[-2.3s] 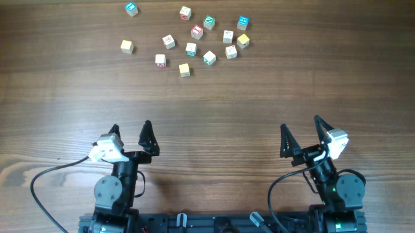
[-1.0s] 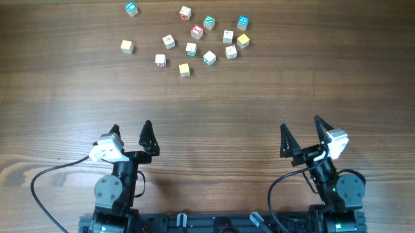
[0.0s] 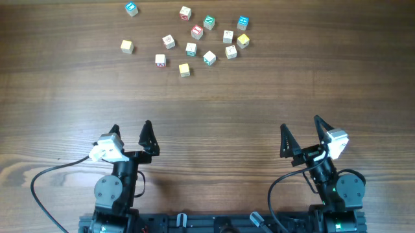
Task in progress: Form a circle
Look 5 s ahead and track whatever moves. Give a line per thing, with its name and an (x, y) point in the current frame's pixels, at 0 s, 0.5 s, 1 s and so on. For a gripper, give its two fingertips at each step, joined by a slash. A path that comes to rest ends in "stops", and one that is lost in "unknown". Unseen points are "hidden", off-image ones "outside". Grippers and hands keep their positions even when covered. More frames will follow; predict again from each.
robot's left gripper: (118, 125)/(148, 121) (117, 125)/(148, 121) (120, 125)/(150, 122) (120, 123)/(150, 121) (107, 87)/(144, 86) (149, 93)/(179, 92) (157, 86)/(157, 86) (164, 15)/(164, 15) (179, 29)/(180, 29) (178, 42)/(195, 39) (187, 49)/(200, 49)

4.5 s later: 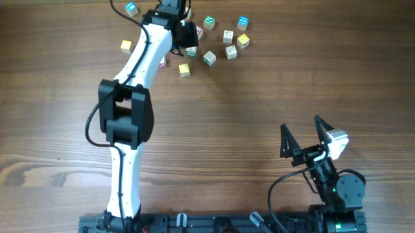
white block with green letter: (191, 49) hidden hidden hidden hidden (164, 74) hidden hidden hidden hidden hidden
robot's left gripper: (178, 42)/(195, 39) (187, 49)/(200, 49) (188, 45)/(199, 45) (189, 47)/(197, 47) (184, 23)/(191, 23) (159, 62)/(166, 62) (170, 90)/(176, 89) (181, 86)/(186, 85) (183, 84)/(188, 83) (182, 79)/(187, 78) (183, 65)/(188, 64)

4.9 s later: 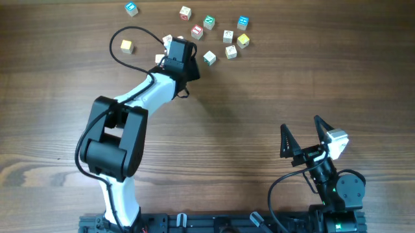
robot's left gripper: (185, 69)/(190, 68) (186, 78)/(191, 77) (186, 81)/(191, 80) (191, 83)/(197, 82) (188, 87)/(193, 85) (183, 89)/(194, 84) (184, 89)/(192, 86) (176, 87)/(194, 81) (145, 51)/(163, 43) (153, 61)/(166, 58) (155, 59)/(164, 57)

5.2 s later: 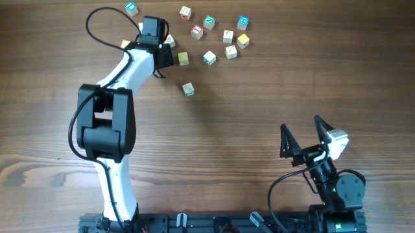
white block with red A: hidden (157, 81) (173, 117) hidden hidden hidden hidden hidden hidden hidden (183, 104)
robot's left gripper: (157, 59)/(162, 58) (152, 76)/(159, 75) (169, 114)/(176, 113) (179, 110)/(187, 110) (175, 112)/(188, 111) (177, 108)/(191, 106) (179, 109)/(189, 106) (180, 107)/(189, 105) (178, 106)/(188, 103) (178, 105)/(188, 103) (172, 103)/(192, 98)

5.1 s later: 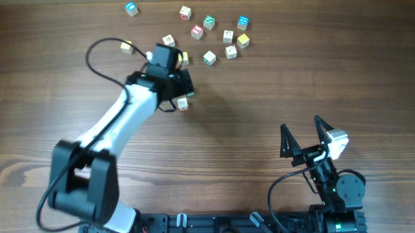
robot's left gripper: (167, 92)/(189, 85) (135, 97)/(157, 86) (166, 106)/(190, 102) (172, 106)/(191, 104) (175, 107)/(190, 104) (178, 105)/(188, 104) stops

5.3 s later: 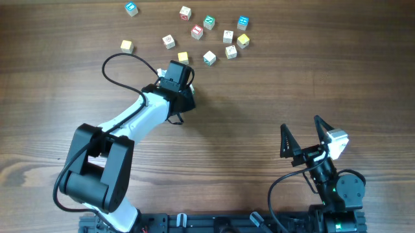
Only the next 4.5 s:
robot's left gripper: (178, 104)/(186, 102) (177, 104)/(189, 101) (179, 104)/(189, 101) (161, 76)/(181, 68) (139, 45)/(154, 38) (135, 66)/(162, 54) (136, 70)/(163, 59) stops

